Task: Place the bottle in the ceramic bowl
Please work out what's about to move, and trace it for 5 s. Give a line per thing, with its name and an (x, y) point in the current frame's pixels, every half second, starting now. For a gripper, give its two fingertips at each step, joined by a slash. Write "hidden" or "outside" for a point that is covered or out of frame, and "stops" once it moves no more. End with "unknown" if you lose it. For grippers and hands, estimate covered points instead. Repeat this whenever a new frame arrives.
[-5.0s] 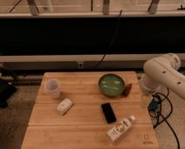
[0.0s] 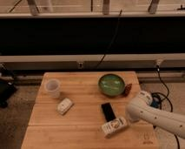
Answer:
white labeled bottle: (116, 126) (116, 125) (115, 125) (115, 124) (114, 123) (114, 122) (113, 121) (113, 120) (112, 119) (112, 118) (111, 117)
black smartphone: (109, 113) (108, 112) (108, 111) (108, 111) (108, 110) (107, 109) (107, 108) (107, 108) (106, 107) (106, 106) (106, 106)
robot's right gripper: (130, 126)/(126, 115) (128, 120)/(126, 116) (129, 125)/(126, 114) (128, 126)/(125, 113) (126, 120)/(125, 116) (126, 123)/(124, 112) (126, 123)/(123, 109) (126, 125)/(121, 105) (126, 124)/(120, 104) (125, 124)/(119, 104) (125, 123)/(118, 103)

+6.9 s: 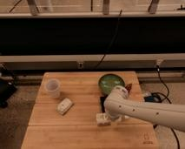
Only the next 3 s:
white labeled bottle: (111, 119) (113, 119) (116, 110) (116, 98) (114, 87) (112, 81) (111, 80)
robot's right gripper: (112, 125)/(107, 115) (112, 121)/(111, 120) (116, 109)/(115, 108) (114, 96)/(114, 95) (112, 86)/(111, 85) (110, 83)/(109, 80) (112, 87)/(107, 76)

